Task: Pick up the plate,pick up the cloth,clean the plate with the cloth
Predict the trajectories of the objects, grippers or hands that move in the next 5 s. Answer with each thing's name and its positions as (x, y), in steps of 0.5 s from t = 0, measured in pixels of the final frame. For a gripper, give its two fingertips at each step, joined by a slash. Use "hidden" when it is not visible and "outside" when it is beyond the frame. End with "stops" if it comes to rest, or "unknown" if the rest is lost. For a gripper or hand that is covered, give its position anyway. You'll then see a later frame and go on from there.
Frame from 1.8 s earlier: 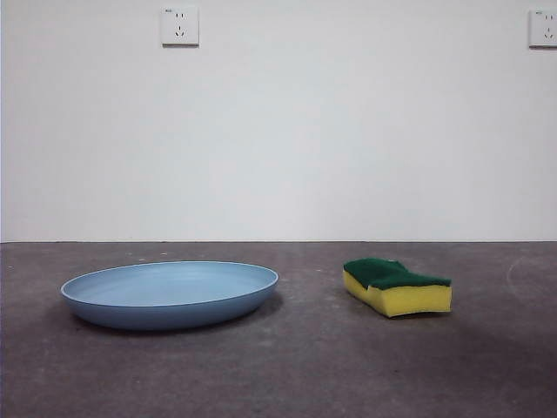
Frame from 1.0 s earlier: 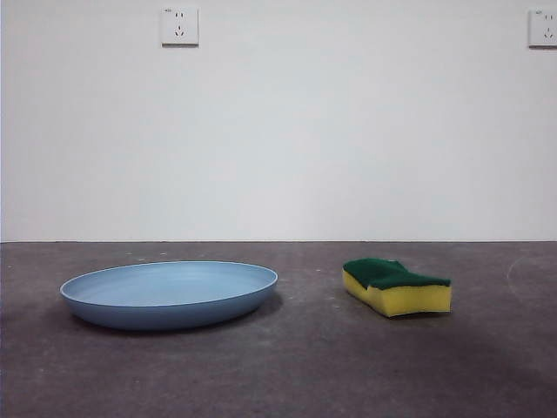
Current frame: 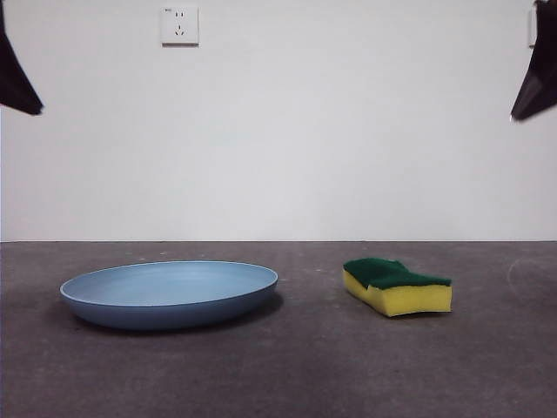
blue plate: (169, 294) (169, 294) (169, 294) (171, 290) (167, 236) (148, 163) (137, 159) (137, 171) (177, 193) (238, 190) (257, 197)
yellow and green sponge: (397, 287) (397, 287) (397, 287) (397, 287) (397, 287) (397, 287) (397, 288) (380, 241) (308, 135) (243, 149) (281, 225)
left gripper: (37, 114)/(42, 111) (55, 199)/(84, 191) (69, 273)/(115, 264) (81, 280)/(106, 281) (89, 213)/(96, 214) (69, 140)/(76, 140) (58, 135)/(65, 136) (59, 144)/(66, 145) (97, 163)/(104, 164) (151, 160)/(158, 160) (166, 155)/(173, 155)
right gripper: (511, 118)/(517, 121) (491, 116)/(535, 136) (475, 114)/(550, 148) (457, 107)/(529, 142) (405, 144)/(472, 171) (368, 243)/(426, 250) (376, 280)/(406, 278) (373, 236)/(387, 233) (309, 123)/(322, 124) (242, 142)/(256, 142) (279, 218)/(294, 214)

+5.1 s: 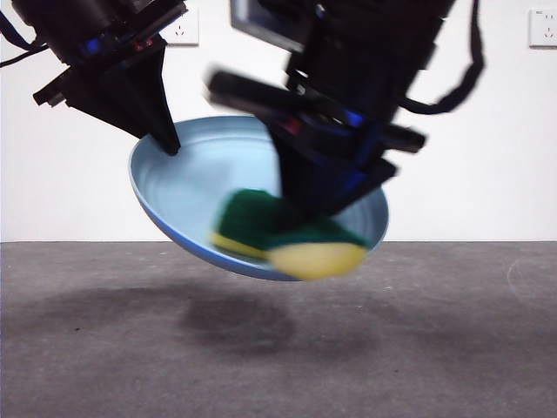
blue plate: (259, 198) (247, 199) (261, 184) (257, 200) (241, 202) (212, 207) (185, 228) (167, 269) (164, 289) stops
yellow and green sponge: (288, 235) (310, 189) (236, 169) (333, 228) (310, 184) (308, 209) (323, 173) (362, 67) (396, 54) (408, 123) (390, 237)
left gripper: (167, 154)/(174, 154) (152, 162)/(159, 162) (161, 153)/(168, 153) (160, 157)/(167, 158) (144, 165)/(151, 166) (128, 164)/(135, 165) (110, 185)/(117, 186) (94, 242)/(100, 244) (74, 263)/(100, 266) (34, 174)/(93, 174) (3, 33)/(48, 23)
right gripper: (285, 228)/(300, 223) (304, 188)/(318, 183) (226, 165)/(241, 164) (324, 228)/(339, 222) (306, 183)/(319, 177) (301, 208)/(314, 203) (313, 168)/(327, 165) (353, 57)/(367, 56) (389, 44)/(403, 43) (401, 116)/(415, 114) (383, 232)/(397, 230)

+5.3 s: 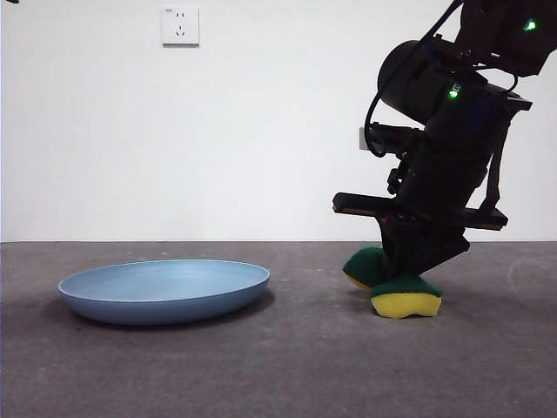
yellow and green sponge: (393, 284) (403, 285) stops
left gripper: (0, 10)/(16, 3) (0, 10)/(16, 3) (5, 51)/(53, 41) (39, 65)/(55, 60) (13, 45)/(18, 41) outside outside outside outside outside outside
right gripper: (387, 280)/(401, 277) (354, 283)/(424, 277) (370, 187)/(449, 195) (425, 92)/(444, 97) (463, 72)/(467, 77) (479, 75)/(483, 83) (481, 77)/(486, 85) stops

